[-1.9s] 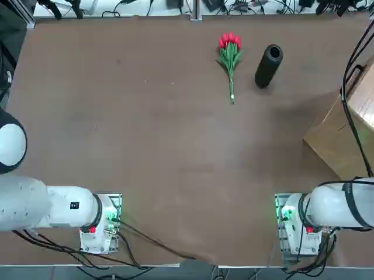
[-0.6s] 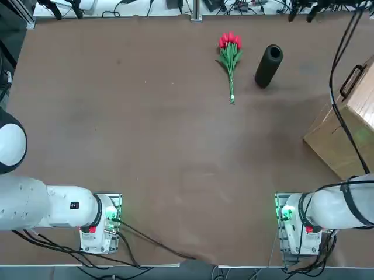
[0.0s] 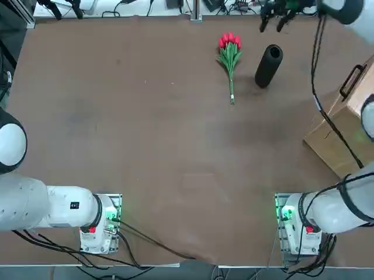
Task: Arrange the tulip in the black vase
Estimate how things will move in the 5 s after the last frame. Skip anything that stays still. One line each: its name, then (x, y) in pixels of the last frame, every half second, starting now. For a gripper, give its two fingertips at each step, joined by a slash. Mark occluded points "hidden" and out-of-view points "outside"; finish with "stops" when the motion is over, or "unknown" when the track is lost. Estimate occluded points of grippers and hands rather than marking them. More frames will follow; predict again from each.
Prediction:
right gripper: (262, 32)/(278, 32) (247, 45)/(263, 45) (237, 56)/(252, 56) (232, 62)/(246, 62) (228, 64)/(242, 64) (226, 68)/(240, 68) (224, 72)/(238, 72) (223, 75)/(237, 75) (224, 75)/(238, 76) (225, 76)/(238, 77) (225, 78)/(238, 79)

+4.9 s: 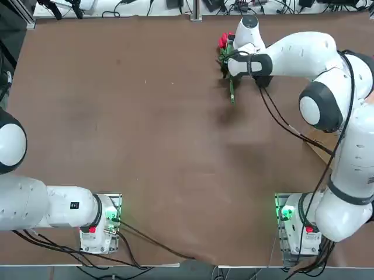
red tulip bouquet: (230, 60) (230, 60) (230, 60) (232, 59) (236, 56) (243, 40) (257, 19) (279, 2) (288, 2) (296, 3) (301, 6)
right gripper: (224, 78)/(238, 79) (225, 78)/(237, 79) (227, 79)/(235, 80) (230, 79)/(234, 79) (230, 77)/(234, 78) (237, 62)/(241, 62) (250, 40)/(254, 41) (273, 12)/(276, 13) (282, 10)/(285, 12) (292, 9)/(295, 11) (299, 14)/(301, 17)

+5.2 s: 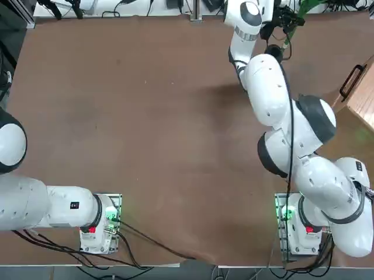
red tulip bouquet: (303, 9) (300, 11) (298, 13) (296, 16) (295, 20) (292, 24) (290, 32) (286, 38) (281, 42) stops
right gripper: (300, 20)/(303, 23) (295, 24)/(297, 28) (292, 26)/(294, 30) (289, 34)/(290, 37) (286, 39)/(288, 42) (282, 43)/(283, 47) (279, 39)/(283, 49) (271, 34)/(277, 48) (260, 29)/(268, 44) (246, 24)/(255, 38) (255, 3)/(263, 16)

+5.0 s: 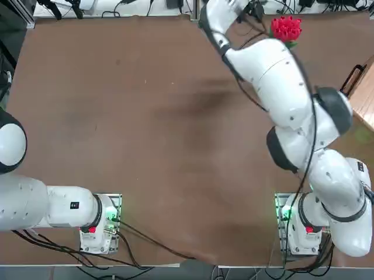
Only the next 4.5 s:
right gripper: (255, 3)/(263, 16) outside (303, 5)/(323, 7) (309, 5)/(330, 7) (318, 5)/(339, 8) (322, 6)/(343, 9) (324, 7)/(346, 9) (327, 8)/(348, 10) stops

